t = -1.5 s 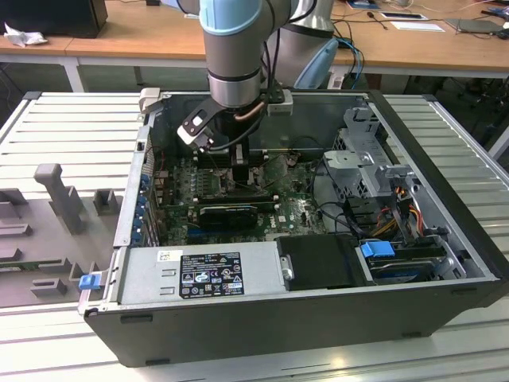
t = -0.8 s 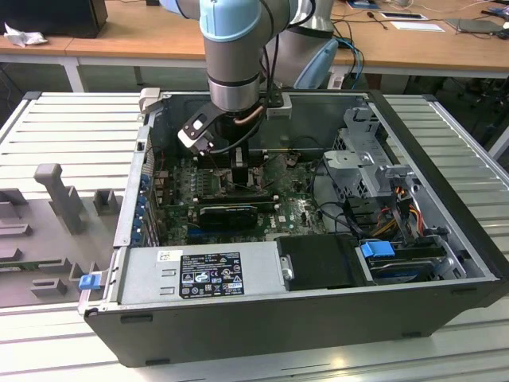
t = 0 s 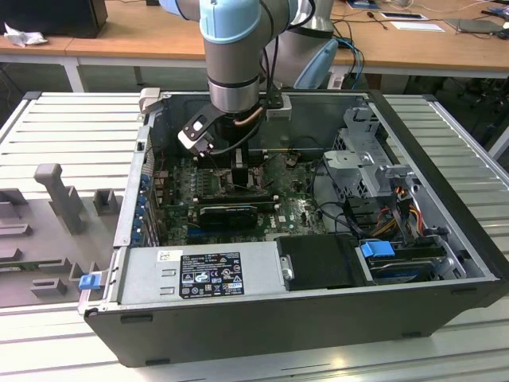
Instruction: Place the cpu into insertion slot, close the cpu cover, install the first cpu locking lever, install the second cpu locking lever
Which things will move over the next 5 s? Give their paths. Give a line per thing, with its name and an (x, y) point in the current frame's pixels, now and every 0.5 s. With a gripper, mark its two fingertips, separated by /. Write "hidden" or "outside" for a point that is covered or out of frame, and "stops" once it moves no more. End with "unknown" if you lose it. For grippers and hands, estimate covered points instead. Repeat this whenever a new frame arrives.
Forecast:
gripper: (241, 190)/(240, 175) (241, 191)/(240, 173) (241, 190)/(240, 172) (241, 186)/(240, 175) (241, 181)/(241, 179) (243, 177)/(243, 177) (243, 175)/(243, 174) (245, 173)/(245, 173) (247, 171)/(246, 171) (250, 170)/(250, 170) (253, 168)/(253, 168)

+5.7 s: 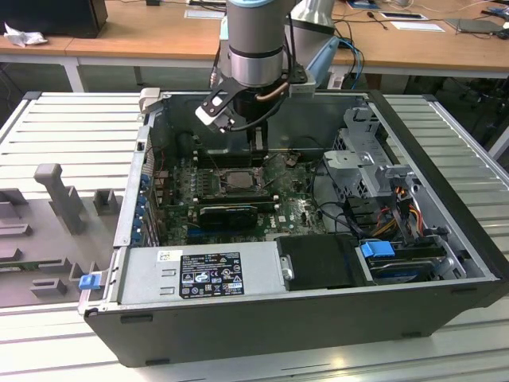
metal cpu cover: (272, 169) (272, 169) (272, 169) (272, 169) (272, 169) (272, 169) (272, 169) (267, 169) (260, 168) (250, 172) (241, 178)
gripper: (256, 167)/(256, 166) (260, 165)/(260, 165) (265, 164)/(265, 164) (270, 161)/(270, 161) (280, 161)/(280, 160) (287, 160)/(287, 160) (294, 162)/(294, 162) (288, 165)/(288, 164) (274, 165)/(274, 165) (263, 165)/(263, 165) (257, 167)/(257, 167)

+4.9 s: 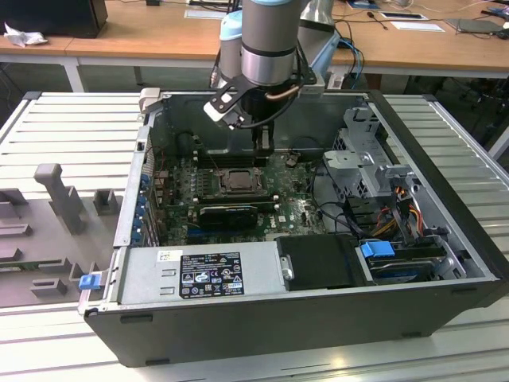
gripper: (258, 166)/(258, 166) (255, 170)/(255, 170) (250, 172)/(250, 171) (248, 172)/(248, 172) (243, 172)/(243, 172) (238, 172)/(238, 172) (237, 169)/(237, 169) (238, 166)/(238, 166) (238, 164)/(238, 164) stops

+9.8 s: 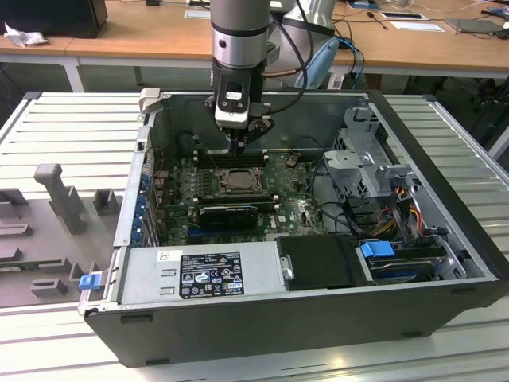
gripper: (237, 155)/(237, 155) (237, 155)/(237, 155) (236, 155)/(236, 155) (236, 156)/(235, 155) (235, 156)/(235, 156) (235, 156)/(235, 156) (234, 157)/(234, 157) (228, 158)/(227, 158) (214, 158)/(214, 158) (201, 157)/(201, 157) (197, 156)/(197, 156)

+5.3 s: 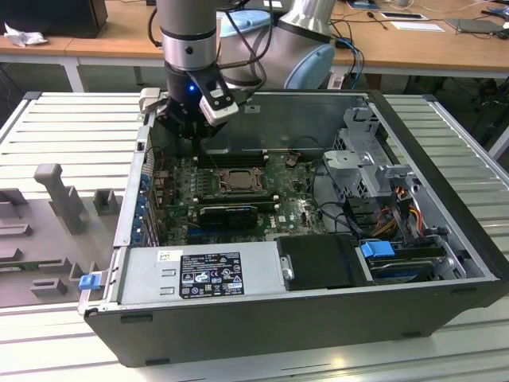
cpu locking lever: (212, 159) (219, 159) (226, 159) (231, 160) (235, 162) stops
gripper: (197, 154)/(197, 154) (201, 153)/(200, 153) (215, 153)/(215, 153) (225, 153)/(224, 153) (227, 152)/(226, 152) (228, 151)/(228, 151) (230, 151)/(229, 151) (234, 154)/(234, 154) (237, 157)/(237, 157) (243, 159)/(243, 159) (244, 161)/(244, 161)

